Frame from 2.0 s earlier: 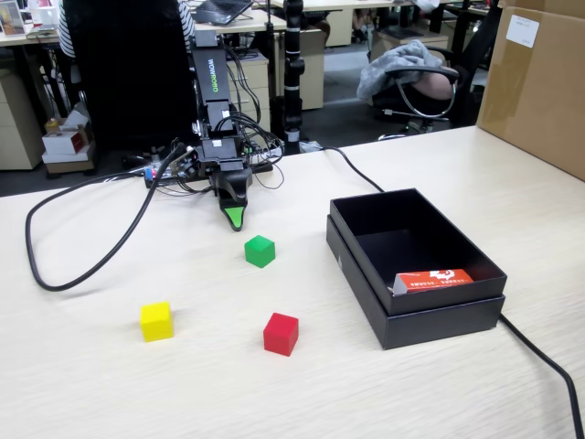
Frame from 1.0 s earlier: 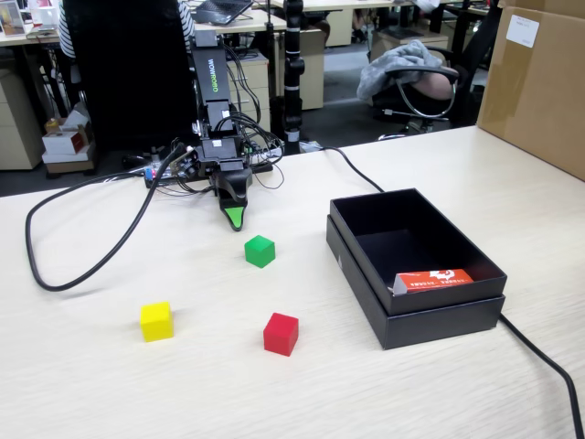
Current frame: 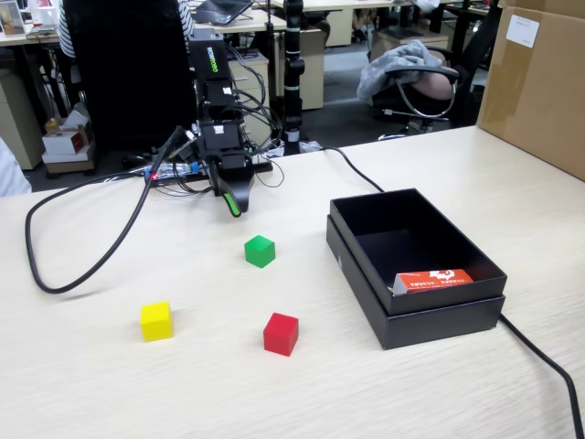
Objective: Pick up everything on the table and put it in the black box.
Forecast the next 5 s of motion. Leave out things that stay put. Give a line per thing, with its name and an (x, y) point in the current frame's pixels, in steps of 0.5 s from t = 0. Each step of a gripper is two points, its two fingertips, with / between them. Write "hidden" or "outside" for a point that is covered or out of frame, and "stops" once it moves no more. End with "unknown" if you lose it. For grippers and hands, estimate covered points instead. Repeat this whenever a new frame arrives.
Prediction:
green cube: (260, 252) (260, 252) (260, 252) (260, 252) (257, 248) (299, 192) (357, 187) (375, 228) (372, 243) stops
black robot gripper: (237, 216)/(244, 211) (241, 225)/(259, 231) (245, 235)/(274, 252) (249, 241)/(276, 262) (250, 242)/(271, 261) (293, 192)/(313, 202) (351, 186)/(373, 193) (370, 223)/(389, 233) (361, 235)/(388, 250) (320, 189)/(347, 187) (262, 209)/(277, 212)

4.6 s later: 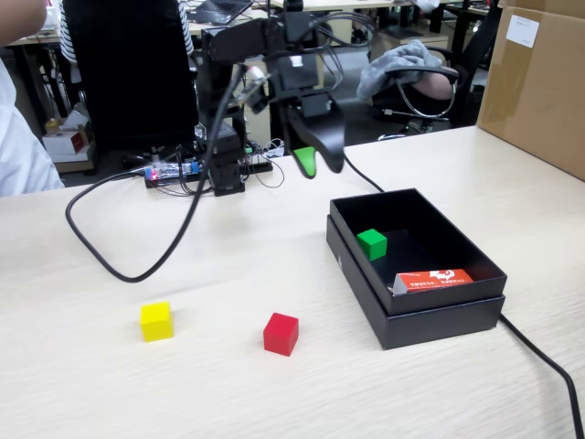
yellow cube: (156, 321) (156, 321) (156, 321) (156, 321) (156, 321) (183, 288) (235, 242) (363, 175) (382, 219) (405, 232) (405, 232)
black robot gripper: (310, 177)/(336, 171) (250, 217)/(263, 222) (191, 258)/(189, 274) (156, 292)/(146, 315) (158, 314)/(149, 341) (183, 284)/(179, 307) (232, 242)/(237, 259) (353, 180)/(377, 186) (366, 216)/(389, 228) (356, 218)/(385, 229) (320, 206)/(339, 208)

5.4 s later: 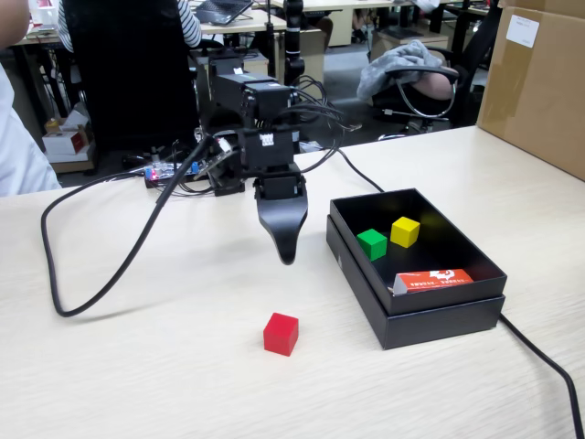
red cube: (281, 334) (281, 334) (281, 334) (283, 323) (289, 284) (320, 215) (369, 217) (385, 234) stops
black robot gripper: (282, 250)/(288, 263) (278, 289)/(282, 311) (277, 312)/(274, 335) (279, 314)/(280, 336) (286, 280)/(290, 300) (311, 215)/(332, 228) (360, 215)/(382, 229) (371, 224)/(410, 232) (349, 205)/(394, 202) (286, 193)/(309, 185) (250, 221)/(256, 214)

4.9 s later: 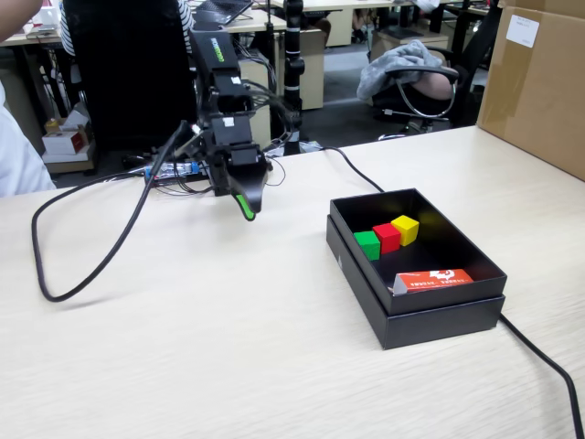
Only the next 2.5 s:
black robot gripper: (250, 219)/(257, 212) (248, 225)/(253, 221) (246, 230)/(248, 230) stops

